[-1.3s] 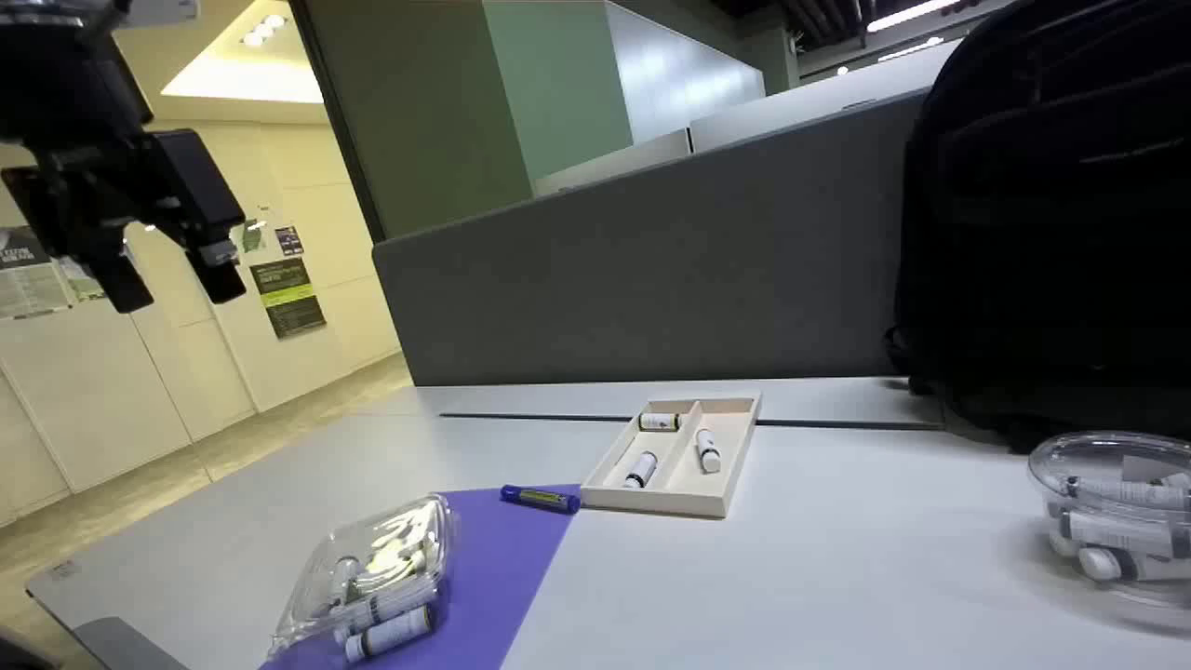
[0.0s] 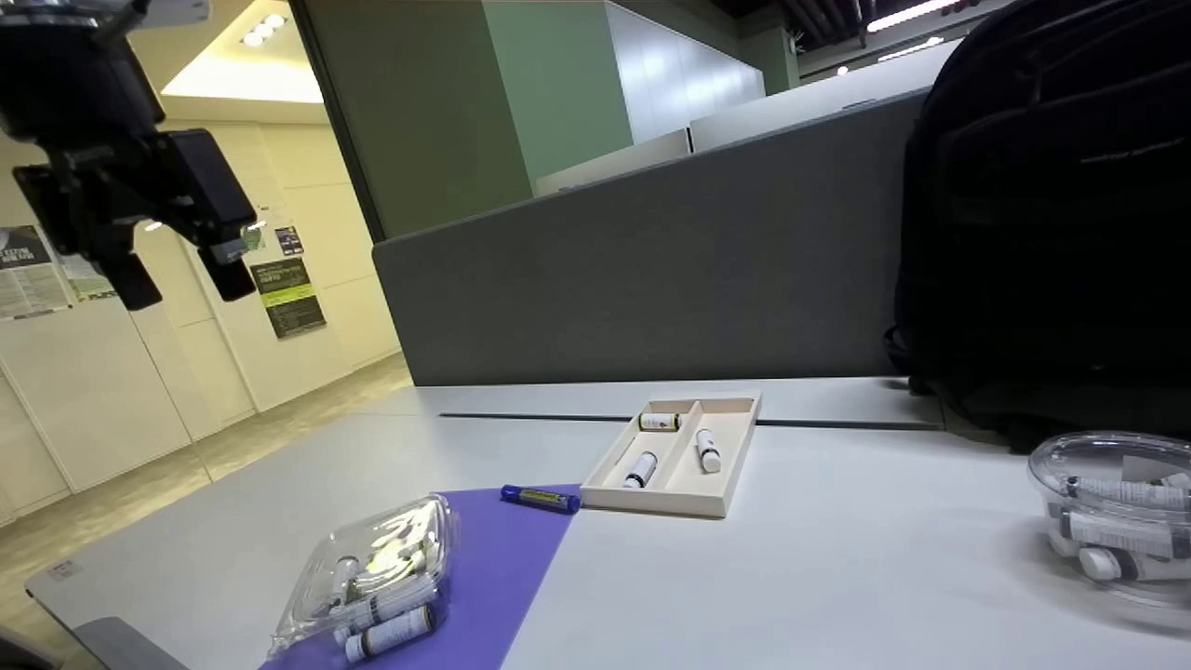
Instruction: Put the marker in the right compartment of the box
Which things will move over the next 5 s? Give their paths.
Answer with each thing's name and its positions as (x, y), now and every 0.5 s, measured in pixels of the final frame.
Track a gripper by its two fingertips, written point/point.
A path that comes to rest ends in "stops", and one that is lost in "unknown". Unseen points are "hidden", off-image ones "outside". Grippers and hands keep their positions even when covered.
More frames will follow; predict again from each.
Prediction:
gripper: (239, 293)/(150, 302) (365, 253)/(279, 271) (485, 282)/(408, 314) (492, 342)/(414, 369) (498, 342)/(423, 371) (538, 346)/(476, 382) (567, 412)/(512, 444) (569, 454)/(520, 483) (565, 476)/(521, 505) (561, 474)/(522, 503) (563, 476)/(532, 508)

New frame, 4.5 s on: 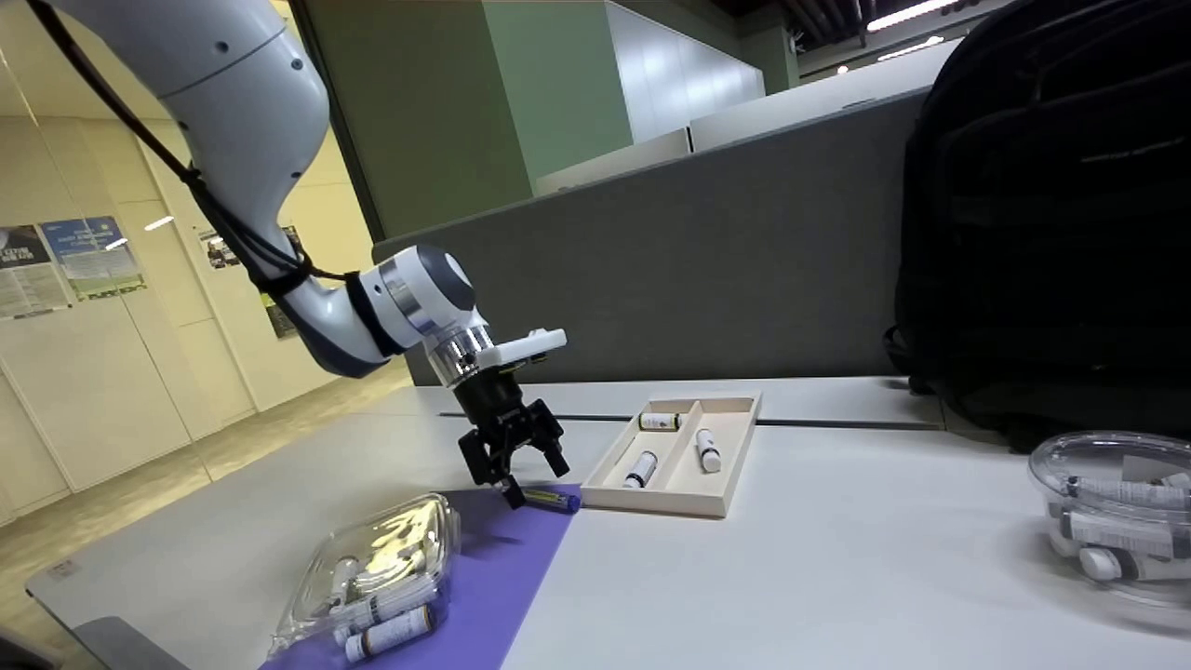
blue marker: (540, 499) (541, 498) (546, 493) (555, 481) (585, 455) (615, 428) (638, 412) (637, 418) (660, 424) (689, 437) (697, 453)
gripper: (561, 474)/(522, 503) (563, 478)/(533, 508) (557, 487)/(545, 499) (554, 476)/(545, 484) (562, 412)/(551, 420) (615, 396)/(603, 405) (645, 407)/(631, 414) (641, 412)/(627, 418) (663, 417)/(649, 423) (697, 432)/(683, 439) (701, 443)/(676, 455)

